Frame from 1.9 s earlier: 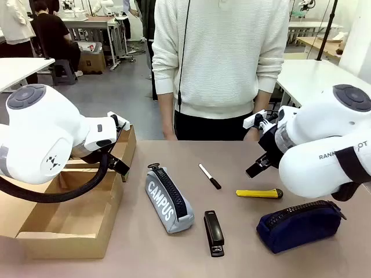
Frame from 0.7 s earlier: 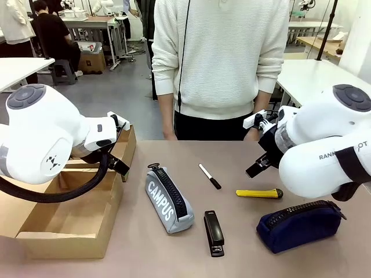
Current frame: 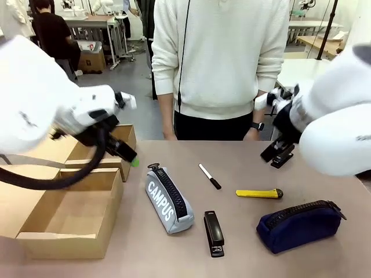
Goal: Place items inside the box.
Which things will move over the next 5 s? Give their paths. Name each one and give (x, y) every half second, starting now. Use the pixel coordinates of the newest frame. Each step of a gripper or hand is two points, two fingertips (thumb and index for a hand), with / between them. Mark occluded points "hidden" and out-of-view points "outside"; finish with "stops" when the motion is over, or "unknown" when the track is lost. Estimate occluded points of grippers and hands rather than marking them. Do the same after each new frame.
black stapler: (214, 233) (214, 233) (214, 233) (214, 233) (214, 233) (214, 233) (214, 233) (203, 197) (188, 153) (163, 139) (131, 145)
hand on the left: (176, 145)/(172, 153) (176, 145)/(172, 153) (176, 145)/(172, 153) (176, 145)/(172, 153) (176, 145)/(172, 153) (200, 128)/(199, 138) (228, 189)/(228, 208) (218, 177)/(218, 193) (198, 142)/(199, 151) (188, 125)/(189, 132) (186, 121)/(186, 128)
robot's left gripper: (137, 164)/(117, 153) (132, 157)/(112, 146) (88, 122)/(77, 129) outside outside outside stops
robot's right gripper: (285, 145)/(263, 160) (305, 116)/(278, 132) (334, 134)/(313, 131) outside outside outside outside outside outside (347, 165)/(328, 167) (334, 182)/(321, 190)

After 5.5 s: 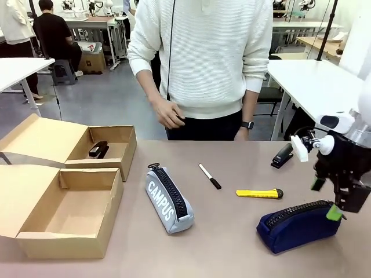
light blue pencil case: (169, 200) (169, 200) (169, 200) (169, 200) (169, 200) (169, 200) (170, 197) (178, 182) (136, 120) (100, 132) (108, 148)
navy pencil case: (300, 226) (300, 226) (300, 226) (300, 226) (301, 226) (302, 227) (305, 221) (317, 191) (314, 197) (230, 197) (145, 185)
hand on the left: (184, 117)/(184, 125) (162, 143)/(158, 151) (158, 145)/(154, 153) (162, 143)/(158, 151) (169, 155)/(165, 167) (175, 166)/(173, 182) (180, 173)/(178, 192) (176, 160)/(174, 177) (131, 111)/(114, 119) (104, 123)/(86, 115) (114, 139)/(101, 137)
robot's right gripper: (314, 191)/(329, 216) (299, 187)/(315, 213) (296, 196)/(313, 221) (294, 206)/(305, 224) (296, 213)/(302, 222) (299, 219)/(301, 222) (306, 220)/(307, 222) (317, 187)/(316, 189) (314, 191)/(314, 192) (223, 190)/(221, 191) (152, 181)/(149, 181)

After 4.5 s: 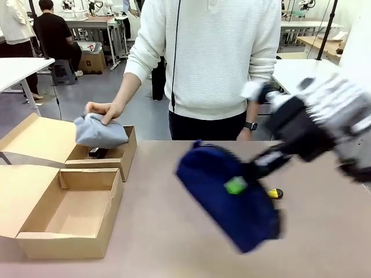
light blue pencil case: (100, 132) (108, 148) (108, 148) hidden hidden hidden hidden hidden hidden hidden hidden
navy pencil case: (230, 197) (145, 185) (138, 176) (108, 184) (78, 192) (62, 195) (65, 200) (57, 205) (54, 207) (59, 212) (58, 212)
hand on the left: (104, 123)/(86, 115) (114, 139)/(101, 137) (116, 138)/(95, 137) outside outside outside outside outside outside outside outside
robot's right gripper: (223, 190)/(221, 191) (152, 181)/(149, 181) (144, 173)/(142, 172) (100, 166)/(98, 164) (79, 189)/(77, 187) (75, 187)/(72, 185) (79, 192)/(77, 191) (74, 193)/(71, 192) (68, 195)/(65, 193) (70, 203)/(68, 202) (72, 205)/(61, 198)

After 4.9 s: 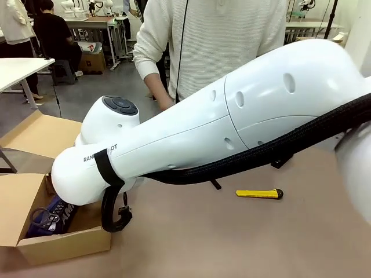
navy pencil case: (57, 213) (61, 210) (64, 209) stops
white marker with black cap: (210, 177) hidden hidden hidden (91, 155) hidden hidden hidden hidden hidden hidden
hand on the left: outside outside outside outside (96, 137)/(88, 143) (136, 125)/(131, 132) (169, 128)/(166, 136) (156, 143)/(152, 151) (156, 143)/(152, 151) (162, 143)/(158, 151) (171, 142)/(167, 151)
hand on the right: outside outside outside (241, 144)/(245, 152) outside outside outside (235, 140)/(238, 149) (236, 141)/(239, 150) (233, 141)/(237, 150) (239, 142)/(243, 150)
robot's right gripper: (67, 203)/(64, 201) (74, 205)/(62, 199) (70, 200)/(46, 181) (75, 190)/(43, 163) (160, 190)/(127, 164) (173, 194)/(141, 169) (251, 157)/(233, 106) outside outside outside outside

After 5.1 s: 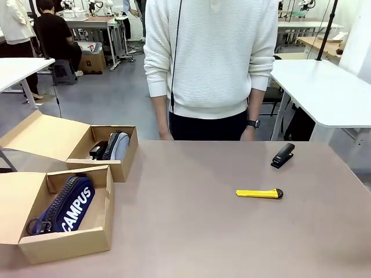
yellow utility knife: (260, 193) (260, 193) (239, 185) (187, 164) (136, 143) (94, 131) (93, 155) stops
hand on the left: (173, 142)/(169, 151) (173, 142)/(169, 151) (163, 140)/(158, 147) (139, 134)/(133, 136) (115, 128)/(108, 126) (100, 123)/(92, 118) (121, 120)/(114, 117) (163, 142)/(159, 150) (158, 143)/(154, 151) (162, 142)/(158, 150) (156, 134)/(152, 144)
hand on the right: (241, 142)/(244, 150) (249, 159)/(253, 170) (250, 165)/(255, 177) (242, 156)/(247, 165) (235, 146)/(239, 153) (229, 139)/(234, 145) (232, 142)/(236, 150) (230, 141)/(234, 149) (232, 140)/(235, 148) (231, 142)/(235, 150) (215, 140)/(217, 150)
robot's right gripper: outside (346, 166)/(339, 132) (341, 157)/(331, 127) (341, 157)/(331, 127) (367, 163)/(362, 126) outside outside (321, 155)/(302, 133) (300, 150)/(280, 131) (299, 159)/(277, 143) (293, 160)/(274, 145)

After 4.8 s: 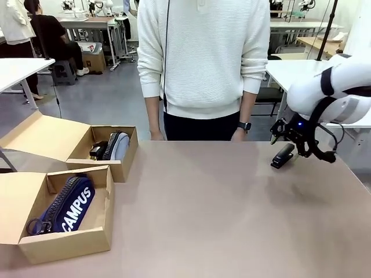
black stapler: (283, 156) (282, 156) (282, 155) (281, 155) (280, 154) (272, 155) (249, 180) (227, 205) (163, 206) (139, 202) (103, 191)
cardboard box with lid: (86, 147) (93, 147) (99, 148) (104, 148) (103, 151) stops
hand on the left: (164, 141)/(160, 149) (143, 124)/(139, 135) (123, 107)/(119, 121) (110, 99)/(105, 113) (125, 121)/(119, 124) (127, 125)/(122, 127) (133, 124)/(126, 126) (138, 123)/(131, 126) (156, 135)/(153, 142) (159, 142)/(155, 150) outside
hand on the right: (231, 143)/(234, 151) (192, 136)/(192, 148) (154, 129)/(149, 145) (122, 127)/(115, 145) (118, 140)/(117, 155) (119, 144)/(120, 160) (127, 140)/(128, 158) (136, 137)/(136, 155) outside outside (239, 142)/(242, 151)
robot's right gripper: (292, 160)/(273, 145) (293, 160)/(275, 146) (286, 160)/(274, 151) (284, 161)/(277, 155) (284, 161)/(278, 156) (273, 161)/(264, 157) (259, 190)/(250, 188) (224, 205)/(215, 204) (145, 202)/(135, 200) (146, 204)/(136, 202) (102, 186)/(89, 183)

